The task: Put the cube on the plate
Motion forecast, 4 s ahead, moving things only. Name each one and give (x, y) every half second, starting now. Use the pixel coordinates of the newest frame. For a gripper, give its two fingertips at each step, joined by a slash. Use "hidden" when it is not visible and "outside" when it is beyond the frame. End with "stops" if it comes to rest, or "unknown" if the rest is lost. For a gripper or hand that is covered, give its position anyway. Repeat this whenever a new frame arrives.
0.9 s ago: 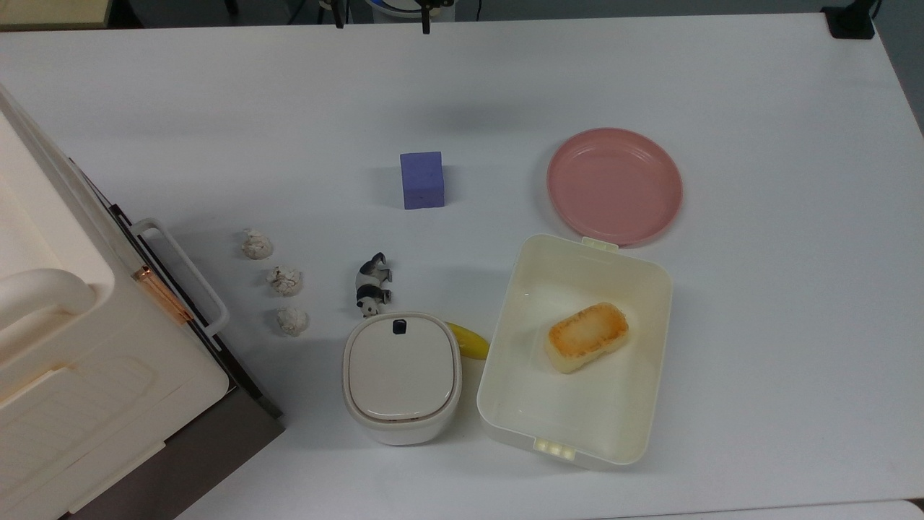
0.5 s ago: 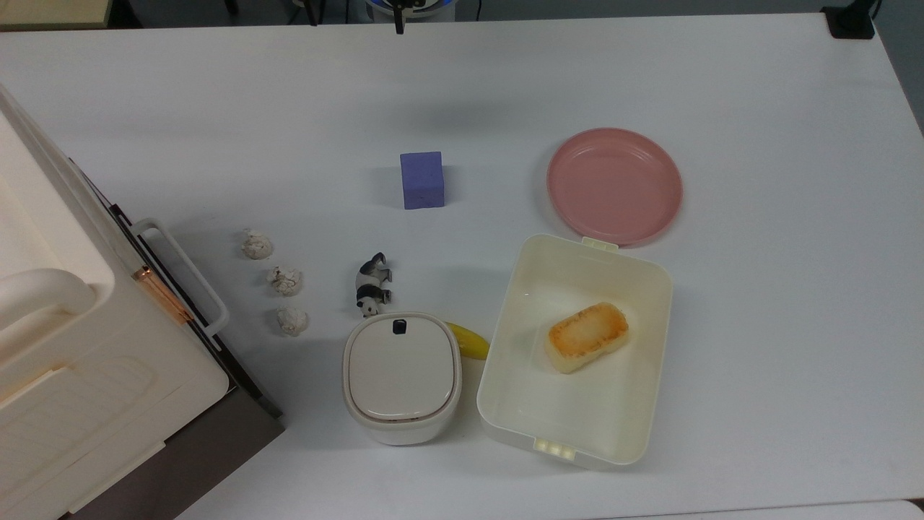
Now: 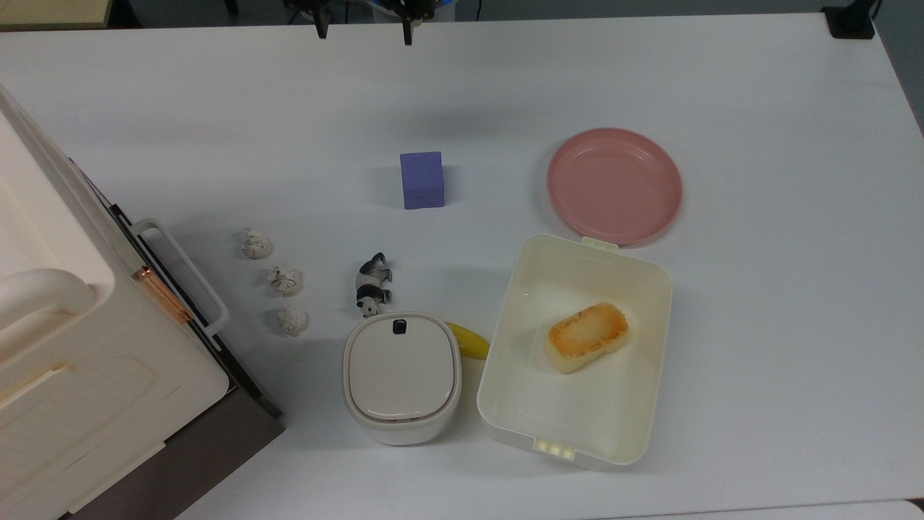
purple cube: (423, 179) (423, 179) (423, 179) (423, 179) (424, 179) (440, 174) (545, 150) (614, 175) (612, 176)
black robot gripper: (322, 38)/(409, 45) (341, 78)/(425, 82) (362, 151)/(437, 152) (392, 181)/(461, 184) (400, 189)/(462, 191) (418, 182)/(461, 184) (523, 158)/(570, 160) (585, 172)/(643, 182) (544, 110)/(618, 120)

